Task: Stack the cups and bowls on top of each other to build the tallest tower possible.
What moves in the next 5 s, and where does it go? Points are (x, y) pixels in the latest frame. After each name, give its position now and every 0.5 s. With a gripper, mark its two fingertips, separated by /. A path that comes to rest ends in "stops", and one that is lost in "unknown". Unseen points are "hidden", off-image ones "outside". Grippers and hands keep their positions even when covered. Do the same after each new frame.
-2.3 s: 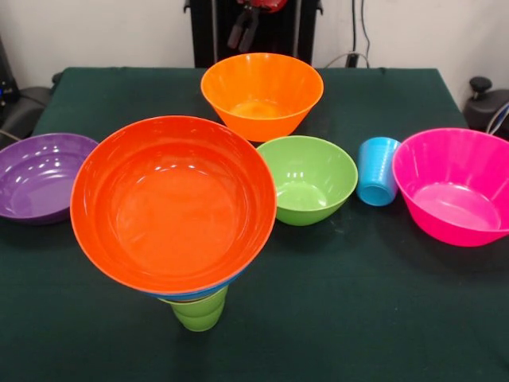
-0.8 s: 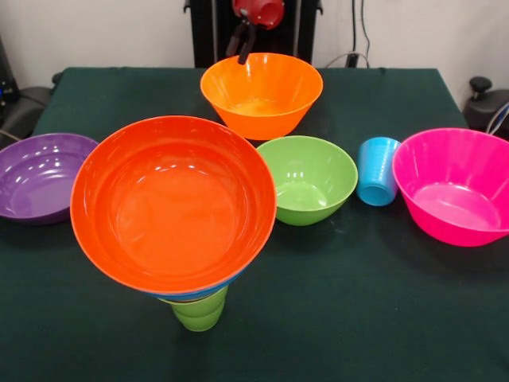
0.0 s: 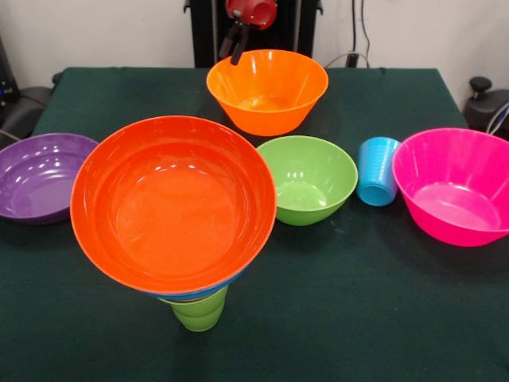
gripper: (232, 61)/(223, 56) (229, 60)/(221, 56) (225, 56)/(217, 52) (223, 55)/(215, 52) (224, 56)/(216, 53) (224, 58)/(217, 53) (225, 60)/(218, 55) (225, 61)/(218, 56) (224, 63)/(217, 58) (225, 64)/(217, 59) (225, 68)/(218, 63)

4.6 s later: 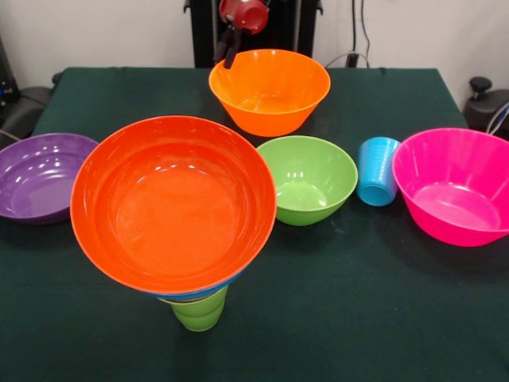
light orange deep bowl: (270, 92) (255, 94) (249, 98) (255, 102) (247, 99) (238, 95) (244, 99) (251, 109) (249, 115) (238, 120) (238, 120)
green bowl: (305, 180) (305, 180) (305, 180) (307, 184) (309, 187) (309, 187) (309, 187) (316, 196) (322, 202) stops
gripper: (224, 65)/(217, 59) (222, 68)/(219, 66) (220, 73)/(220, 73) (218, 73)/(218, 73) (212, 55)/(212, 55) (213, 36)/(213, 36) (222, 36)/(222, 36) (227, 56)/(227, 56) (223, 64)/(219, 60) (202, 60)/(195, 54) (192, 57)/(186, 51)

